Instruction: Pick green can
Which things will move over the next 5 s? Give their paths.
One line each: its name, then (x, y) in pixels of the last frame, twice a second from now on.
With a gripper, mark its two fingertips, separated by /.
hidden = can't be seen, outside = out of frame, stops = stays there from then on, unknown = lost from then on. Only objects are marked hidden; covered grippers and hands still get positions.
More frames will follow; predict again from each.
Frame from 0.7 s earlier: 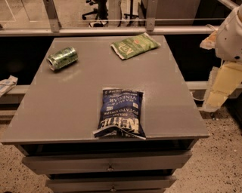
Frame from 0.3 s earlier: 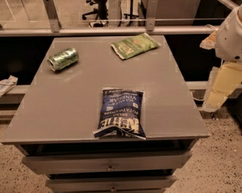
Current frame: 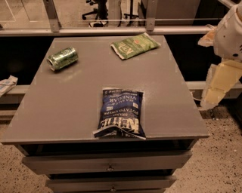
robot gripper: (206, 107)/(200, 43) (181, 91)/(171, 35) (156, 81)/(144, 30) (135, 75)/(121, 28) (121, 70)/(107, 24) (119, 71)/(106, 26) (110, 68)/(102, 25) (98, 62)/(97, 23) (87, 61)/(88, 25) (78, 62)/(79, 29) (73, 64)/(71, 32)

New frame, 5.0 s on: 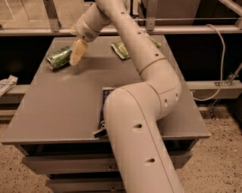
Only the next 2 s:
green can: (61, 58) (61, 58) (63, 57) (66, 55) (68, 54)
robot gripper: (73, 64)/(71, 32) (69, 65)/(65, 37) (70, 64)/(65, 40) (72, 61)/(68, 43) (75, 58)/(71, 45)

